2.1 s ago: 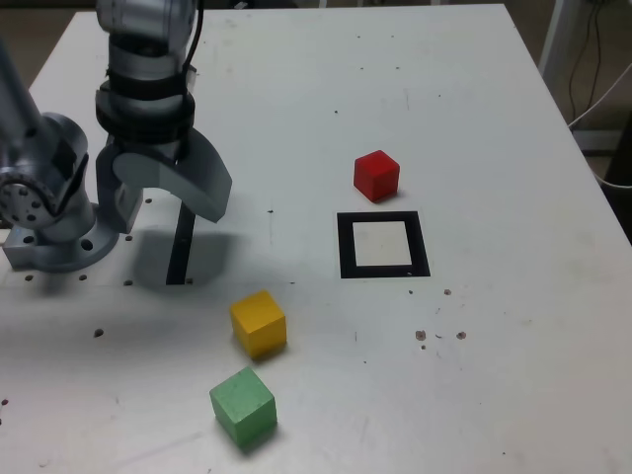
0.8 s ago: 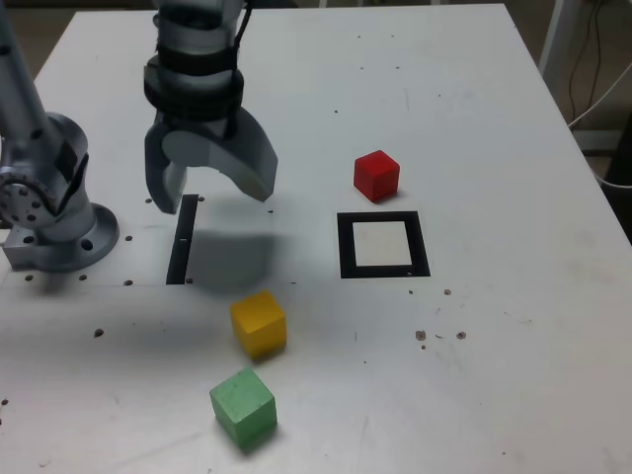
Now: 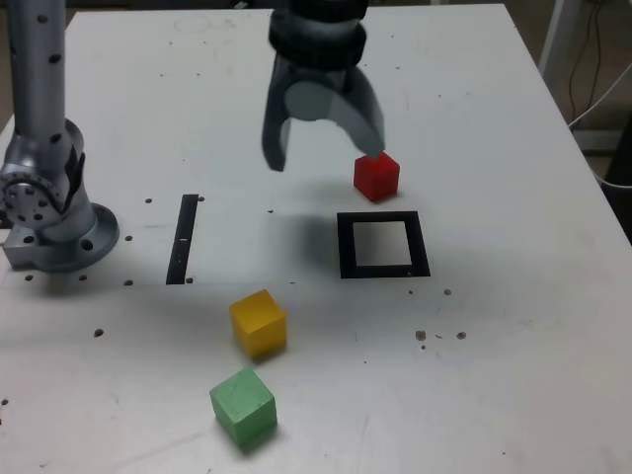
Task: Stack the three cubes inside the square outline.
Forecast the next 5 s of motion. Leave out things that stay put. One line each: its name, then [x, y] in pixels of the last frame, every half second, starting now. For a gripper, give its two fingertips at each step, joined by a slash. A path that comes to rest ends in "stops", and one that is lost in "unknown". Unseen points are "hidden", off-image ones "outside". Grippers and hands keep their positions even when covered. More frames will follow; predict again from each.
gripper: [369, 177]/[284, 159] [401, 154]/[319, 137] [412, 151]/[335, 133] [408, 150]/[334, 123] [423, 168]/[353, 132] [418, 178]/[356, 137] [415, 192]/[355, 149] [408, 209]/[352, 168] [388, 192]/[359, 172] stops

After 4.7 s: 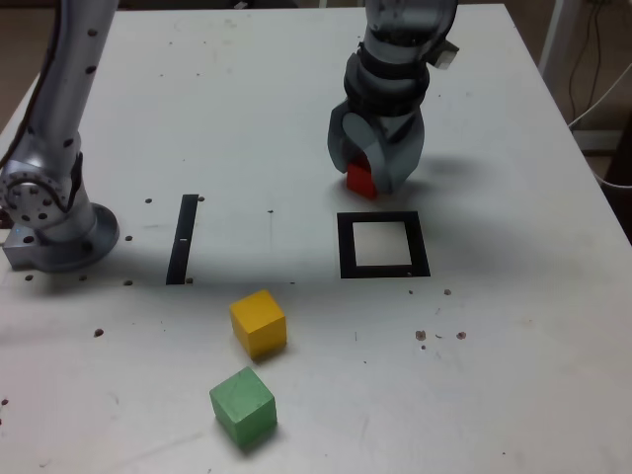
red cube: [367, 175] [363, 173] [359, 172] [354, 171] [369, 186] [379, 208] [377, 226] [378, 237] stops
gripper: [389, 191]/[361, 171] [390, 190]/[361, 171] [382, 174]/[349, 156] [381, 185]/[343, 171] [391, 199]/[351, 192] [399, 218]/[359, 211] [399, 237]/[359, 229] [436, 253]/[355, 237] [431, 231]/[349, 217] [407, 199]/[319, 184] [379, 193]/[290, 174]

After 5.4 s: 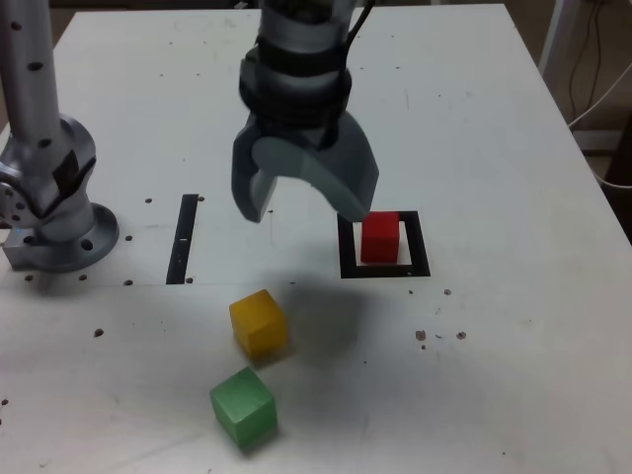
yellow cube: [259, 324] [259, 324] [259, 324] [259, 324] [259, 324] [259, 324] [257, 324] [256, 323] [254, 323] [268, 294] [286, 258]
gripper: [360, 233]/[267, 205] [322, 291]/[227, 251] [320, 316]/[227, 273] [300, 335]/[220, 278] [292, 342]/[228, 272] [298, 359]/[236, 289] [286, 363]/[237, 309] [273, 338]/[248, 312] [271, 337]/[247, 312] [268, 324]/[244, 300] [307, 272]/[278, 250]

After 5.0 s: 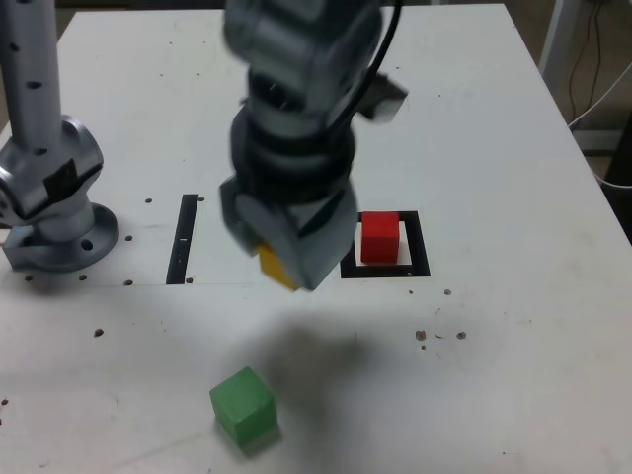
yellow cube: [286, 258] [335, 210] [365, 196] [374, 191] [373, 195] [376, 203] [384, 211] stops
gripper: [307, 272]/[278, 250] [361, 218]/[331, 200] [388, 208]/[357, 192] [397, 198]/[364, 188] [386, 207]/[353, 198] [392, 209]/[360, 201] [398, 221]/[367, 213] [437, 230]/[359, 209] [439, 233]/[354, 210] [426, 185]/[336, 166] [393, 190]/[301, 168]

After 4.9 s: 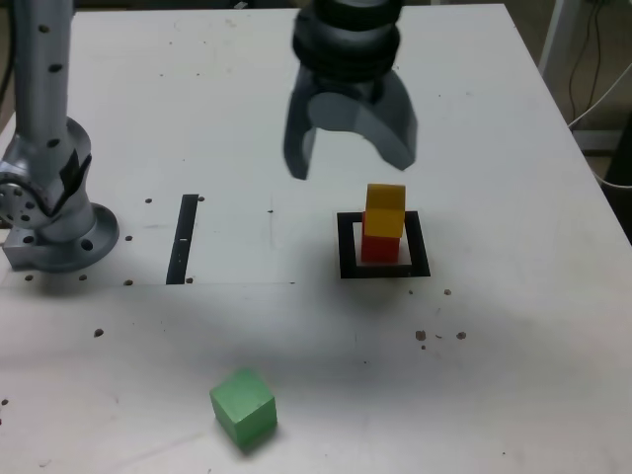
green cube: [244, 407] [244, 407] [244, 407] [244, 407] [244, 407] [244, 407] hidden hidden hidden hidden [240, 389]
gripper: [400, 185]/[308, 164] [358, 245]/[261, 212] [320, 322]/[219, 274] [314, 379]/[214, 324] [313, 405]/[217, 342] [295, 422]/[221, 338] [286, 430]/[217, 342] [283, 466]/[218, 379] [253, 424]/[226, 391] [253, 416]/[231, 390] [249, 413]/[228, 387]

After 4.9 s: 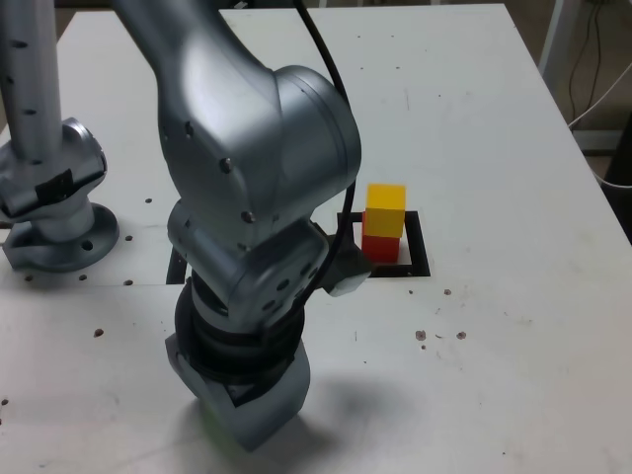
green cube: [235, 401] [258, 342] [281, 282] [347, 213] [370, 186] [380, 173] [382, 181] [382, 184] stops
gripper: [251, 415]/[230, 389] [257, 382]/[234, 356] [301, 302]/[273, 281] [372, 226]/[339, 214] [389, 197]/[358, 189] [389, 187]/[359, 180] [390, 196]/[361, 188] [424, 208]/[359, 190] [443, 211]/[356, 188] [439, 169]/[344, 149] [378, 149]/[283, 129]

